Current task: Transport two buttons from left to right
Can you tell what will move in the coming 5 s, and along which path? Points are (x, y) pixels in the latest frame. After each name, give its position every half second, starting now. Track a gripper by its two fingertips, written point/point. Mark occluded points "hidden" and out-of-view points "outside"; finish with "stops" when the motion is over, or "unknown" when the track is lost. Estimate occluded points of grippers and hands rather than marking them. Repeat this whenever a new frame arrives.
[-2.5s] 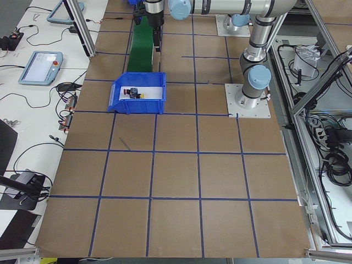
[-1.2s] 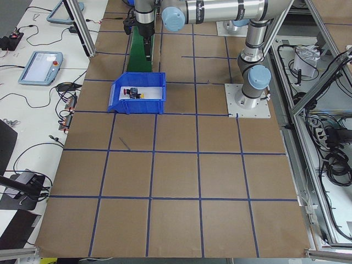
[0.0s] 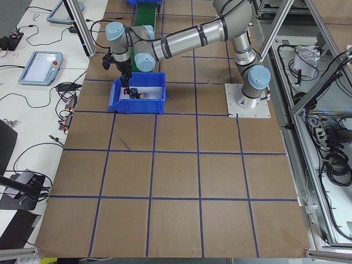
red push button: (130, 91) (130, 91) (130, 91) (130, 91) (130, 88) (129, 82) (132, 64) (136, 53) (138, 52) (137, 57) (136, 62)
robot's left gripper: (128, 90)/(130, 78) (128, 93)/(131, 81) (131, 95)/(133, 84) (131, 97)/(133, 86) (132, 95)/(133, 89) (130, 88)/(131, 83) (133, 70)/(134, 64) (140, 53)/(140, 48) (137, 58)/(137, 54) (137, 63)/(136, 59) (135, 64)/(135, 54)

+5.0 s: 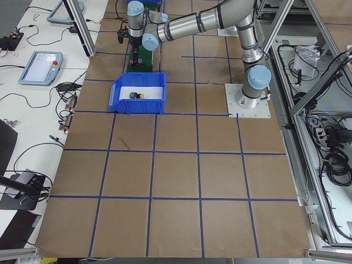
red push button: (136, 62) hidden hidden hidden hidden hidden hidden hidden hidden (138, 48) (138, 47)
yellow push button: (137, 96) (137, 96) (137, 96) (137, 96) (137, 96) (137, 96) (137, 95) (136, 89) (136, 78) (136, 68) (135, 61)
robot's left gripper: (135, 64)/(135, 54) (130, 71)/(131, 60) (129, 87)/(131, 76) (129, 93)/(131, 85) (131, 97)/(133, 89) (134, 99)/(135, 92) (133, 99)/(134, 94) (133, 94)/(134, 89) (132, 86)/(133, 81) (131, 71)/(133, 66) (132, 62)/(132, 57)

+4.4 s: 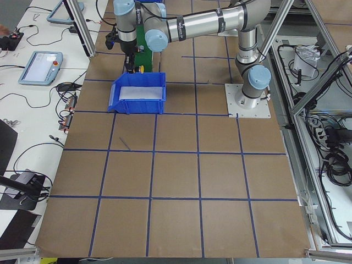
red push button: (138, 48) (138, 47) (138, 46) hidden hidden hidden hidden hidden hidden hidden (140, 35)
yellow push button: (136, 69) (135, 62) (135, 58) (137, 61) (138, 64) (138, 65) (138, 67) (138, 67) (138, 65) (139, 64) (139, 62)
robot's left gripper: (131, 73)/(132, 68) (132, 63)/(132, 58) (131, 63)/(131, 59) (136, 67)/(136, 62) (136, 68)/(136, 64) (134, 70)/(135, 65) (134, 69)/(134, 65) (134, 70)/(134, 62) (128, 73)/(129, 62) (133, 65)/(134, 54) (147, 46)/(147, 35)
robot's right gripper: outside outside outside outside outside outside outside outside (158, 7)/outside (146, 22)/(148, 16) (141, 26)/(143, 19)

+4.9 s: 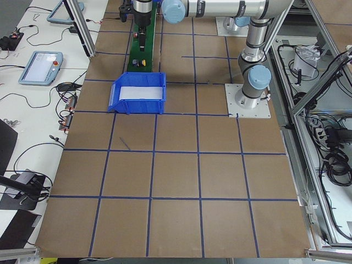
red push button: (140, 35) (140, 34) (140, 33) (140, 31) (139, 28) (139, 20) (140, 11) hidden hidden hidden hidden
yellow push button: (139, 63) (139, 61) (140, 60) (140, 58) (140, 57) (140, 55) (140, 54) (140, 52) (141, 51) (141, 50) (141, 48)
robot's left gripper: (142, 51)/(143, 40) (153, 44)/(152, 33) (164, 46)/(163, 35) (162, 46)/(162, 35) (160, 52)/(159, 41) (157, 54)/(157, 43) (157, 53)/(156, 41) (159, 52)/(157, 41) (159, 51)/(157, 39) stops
robot's right gripper: (142, 25)/(143, 18) (141, 30)/(142, 23) (141, 32)/(142, 25) (142, 34)/(142, 27) (141, 31)/(141, 28) (141, 17)/(141, 15) outside outside outside outside outside

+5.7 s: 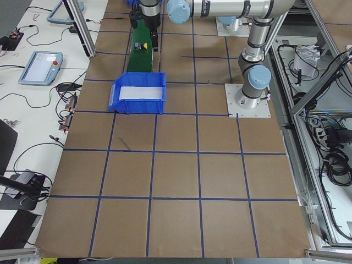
yellow push button: (141, 46) (141, 45) (141, 43) (141, 42) (142, 41) (142, 39) (142, 38) (142, 37) (142, 36) stops
robot's right gripper: outside outside outside outside outside (129, 11)/(128, 5) (133, 23)/(134, 17) (139, 30)/(139, 24) (141, 33)/(142, 26) (140, 34)/(142, 28) (139, 35)/(140, 29)

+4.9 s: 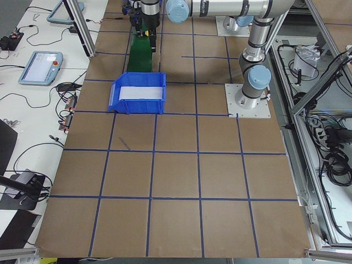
robot's right gripper: (139, 35)/(140, 29) (139, 35)/(139, 30) (138, 28)/(138, 25) (140, 4)/(139, 1) outside outside outside outside outside outside outside

